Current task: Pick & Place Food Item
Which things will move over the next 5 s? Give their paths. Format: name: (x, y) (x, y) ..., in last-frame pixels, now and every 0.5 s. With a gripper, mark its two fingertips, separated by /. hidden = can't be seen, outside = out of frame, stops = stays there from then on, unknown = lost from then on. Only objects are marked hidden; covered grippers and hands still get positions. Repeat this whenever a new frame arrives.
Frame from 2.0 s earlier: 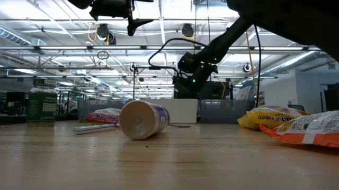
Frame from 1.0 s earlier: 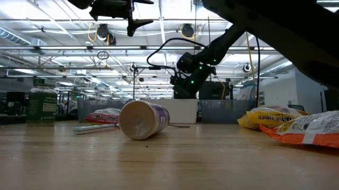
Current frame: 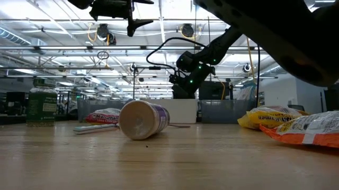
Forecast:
robot's left gripper: (153, 21)/(154, 3) (153, 21)/(153, 3) (154, 20)/(153, 3) (154, 20)/(153, 4) (154, 20)/(153, 4) (154, 20)/(153, 4) (153, 21)/(153, 4) (154, 13)/outside outside (110, 9)/outside (118, 22)/(122, 4)
robot's right gripper: (169, 109)/(173, 110) (169, 109)/(173, 109) (169, 100)/(173, 98) (170, 91)/(171, 91) (174, 96)/(175, 96) (175, 99)/(175, 100) (177, 107)/(178, 107) (174, 89)/(175, 90) (158, 36)/(159, 40) (135, 3)/(140, 21) outside/(135, 19)

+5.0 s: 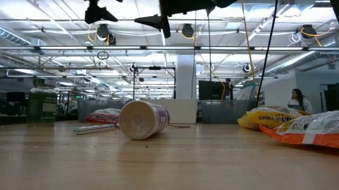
green-labelled spice jar: (42, 102) (42, 102) (42, 102) (42, 102) (42, 102) (42, 102) (43, 102) (46, 102) (48, 102) stops
robot's left gripper: (118, 22)/(122, 4) (116, 28)/(122, 9) (85, 4)/outside (46, 47)/(59, 34) (26, 71)/(43, 70) (4, 81)/(25, 81) (12, 95)/(35, 97) (29, 104)/(53, 105) (40, 112)/(63, 112) (41, 121)/(64, 121) (44, 122)/(59, 122)
robot's right gripper: outside/(135, 19) (143, 15)/(150, 40) outside/(196, 23) (205, 3)/(204, 28) (201, 15)/(202, 37) (200, 20)/(202, 41) (200, 26)/(202, 45) (199, 30)/(203, 49) (199, 30)/(202, 48) (199, 29)/(202, 48) (199, 33)/(202, 51)

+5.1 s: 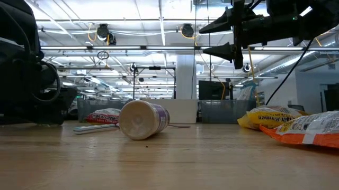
green-labelled spice jar: (50, 102) (59, 86) (82, 5) hidden hidden hidden (153, 4) (151, 3) (154, 5) (157, 4) (159, 3)
robot's left gripper: (44, 122)/(59, 122) (57, 105)/(70, 103) (88, 24)/(94, 12) outside outside (151, 15)/(150, 1) (157, 16)/(156, 2) (156, 15)/(155, 1) (156, 19)/(155, 4) (162, 14)/outside (163, 15)/(162, 1)
robot's right gripper: (199, 33)/(202, 51) (199, 35)/(203, 53) outside/(188, 17) outside outside outside/(161, 2) outside/(162, 1) outside/(153, 3) outside outside/(152, 4) outside/(152, 5)

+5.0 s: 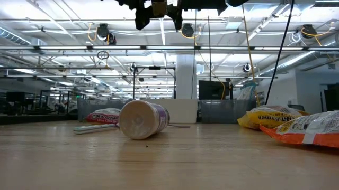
green-labelled spice jar: (159, 3) (161, 3) (166, 4) (170, 6) (171, 9) (171, 10) (173, 11) (173, 12) (172, 12) (172, 13) (172, 15)
robot's left gripper: (163, 15)/(162, 1) (164, 18)/outside (157, 8)/outside (162, 7)/outside (168, 9)/outside (166, 16)/outside (170, 17)/outside (170, 12)/outside (165, 15)/outside (165, 13)/outside (166, 14)/outside
robot's right gripper: outside/(152, 5) outside/(153, 6) outside/(162, 5) outside/(163, 8) (164, 1)/(164, 14) (165, 0)/(165, 14) (166, 0)/(165, 14) outside/(165, 14) outside/(162, 15) stops

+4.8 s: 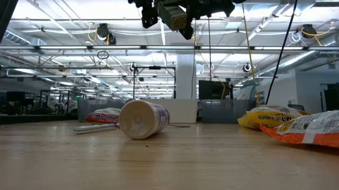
green-labelled spice jar: (172, 14) (171, 16) (166, 26) (158, 50) (161, 70) (163, 88) (164, 98) (164, 103) stops
robot's left gripper: (165, 14)/outside (166, 15)/(164, 0) (159, 26)/(159, 15) (156, 48)/(157, 42) (157, 69)/(159, 66) (161, 80)/(165, 78) (159, 90)/(164, 88) (160, 93)/(166, 91) (161, 101)/(167, 99) stops
robot's right gripper: (164, 1)/(162, 16) outside/(161, 22) (167, 8)/(168, 30) (177, 20)/(179, 38) (188, 26)/(194, 41) (202, 35)/(207, 51) stops

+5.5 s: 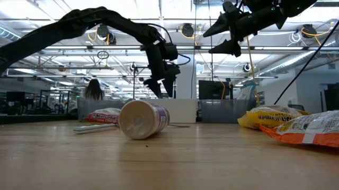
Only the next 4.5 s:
robot's left gripper: (162, 99)/(172, 96) (154, 54)/(163, 49) (154, 18)/(160, 6) (178, 26)/(179, 5) (152, 22)/outside (131, 31)/(133, 10) outside outside (133, 58)/(143, 35) (92, 88)/(106, 70)
robot's right gripper: (203, 36)/(208, 51) (203, 36)/(208, 51) (202, 36)/(208, 53) (208, 41)/(211, 63) (208, 33)/(212, 55) outside/(203, 24) outside/(202, 15) (204, 2)/(202, 30) outside/(204, 29) (206, 3)/(204, 33)

